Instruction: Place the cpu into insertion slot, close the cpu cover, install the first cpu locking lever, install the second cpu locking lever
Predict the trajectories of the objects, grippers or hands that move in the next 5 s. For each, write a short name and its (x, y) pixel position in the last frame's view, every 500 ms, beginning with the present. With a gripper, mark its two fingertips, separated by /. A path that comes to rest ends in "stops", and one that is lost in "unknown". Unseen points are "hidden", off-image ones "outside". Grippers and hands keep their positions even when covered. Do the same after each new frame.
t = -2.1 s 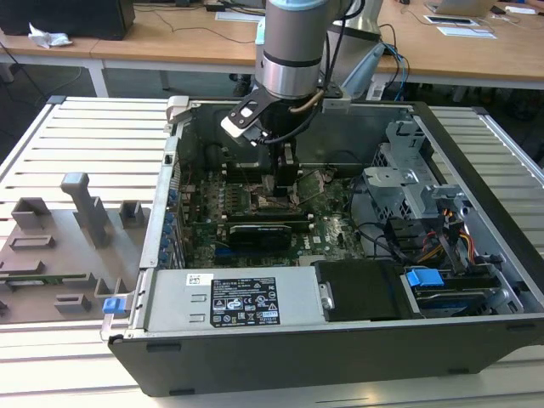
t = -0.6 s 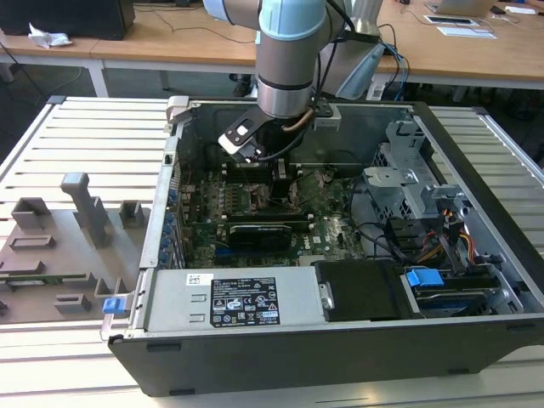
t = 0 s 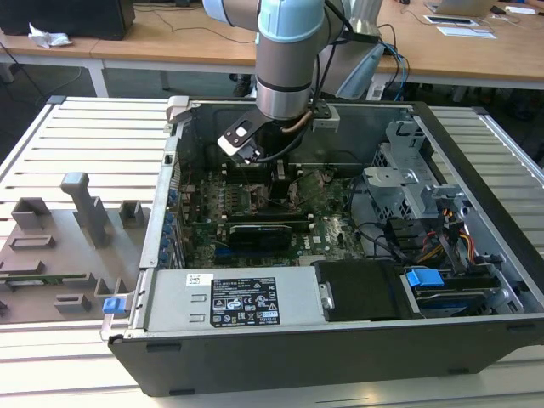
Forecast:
gripper: (275, 207)/(272, 190) (275, 208)/(272, 188) (275, 207)/(272, 187) (272, 207)/(269, 187) (273, 200)/(270, 182) (272, 198)/(271, 187) (272, 191)/(271, 186) (272, 188)/(272, 183) (273, 183)/(272, 178) (273, 178)/(272, 173) (274, 173)/(273, 168)

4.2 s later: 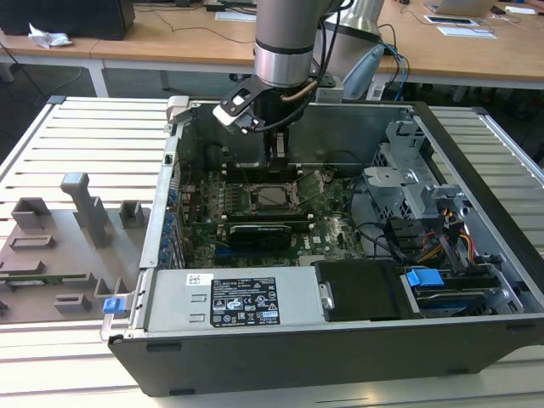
gripper: (273, 181)/(272, 176) (274, 176)/(273, 171) (274, 171)/(273, 166) (274, 166)/(274, 162) (275, 156)/(275, 156) (275, 151)/(275, 151) (275, 151)/(275, 151) (288, 151)/(287, 150) (302, 151)/(302, 150) (311, 151)/(311, 150) (318, 151)/(318, 150)

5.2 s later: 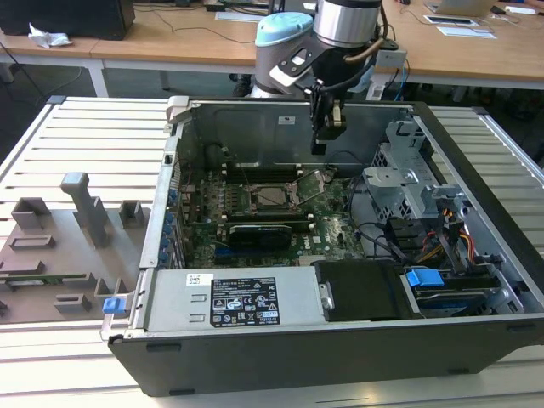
gripper: (317, 154)/(317, 154) (322, 157)/(322, 156) (325, 157)/(325, 157) (326, 158)/(326, 158) (329, 159)/(329, 159) (337, 159)/(337, 159) (339, 162)/(339, 162) (338, 165)/(338, 165) (338, 167)/(338, 167) (337, 169)/(337, 169) (336, 175)/(336, 174)

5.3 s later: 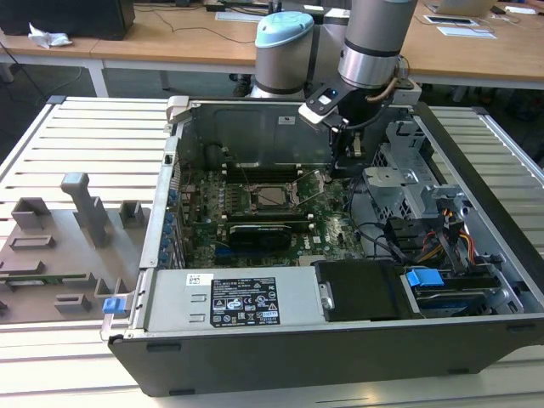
metal CPU socket cover: (308, 188) (308, 188) (308, 188) (307, 188) (306, 186) (303, 185) (301, 184) (299, 183) (296, 183) (295, 183) (292, 183)
gripper: (335, 177)/(335, 177) (335, 180)/(335, 180) (334, 183)/(334, 183) (329, 186)/(329, 185) (323, 186)/(323, 185) (318, 186)/(318, 185) (314, 186)/(314, 185) (310, 186)/(310, 186) (307, 186)/(307, 186) (304, 186)/(304, 186) (301, 186)/(300, 186)

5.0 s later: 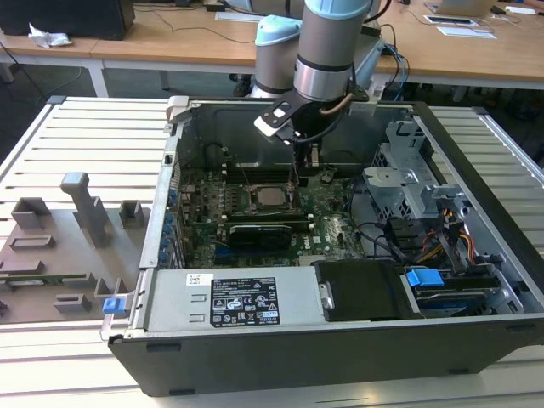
metal CPU socket cover: (292, 183) (280, 191) (273, 196) stops
gripper: (301, 186)/(300, 186) (297, 186)/(297, 186) (293, 186)/(293, 186) (288, 186)/(288, 186) (285, 187)/(285, 186) (279, 187)/(279, 186) (276, 187)/(276, 187) (273, 187)/(273, 187) (269, 188)/(269, 188) (260, 192)/(260, 192) (257, 195)/(257, 194)

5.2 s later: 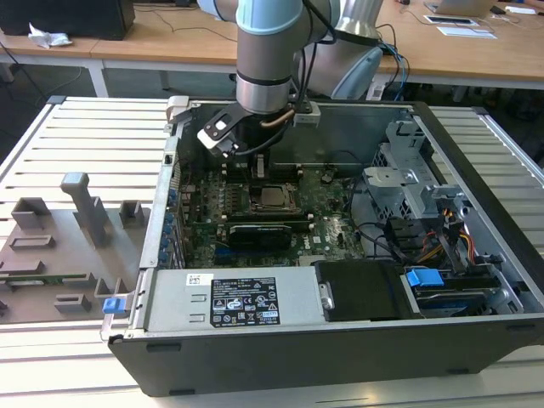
gripper: (256, 195)/(256, 195) (255, 195)/(255, 195) (255, 195)/(255, 194) (256, 190)/(255, 189) (259, 189)/(259, 189) (275, 189)/(275, 189) (290, 189)/(290, 189) (291, 188)/(291, 187) (292, 182)/(292, 182) (292, 179)/(292, 179) (293, 173)/(293, 173)

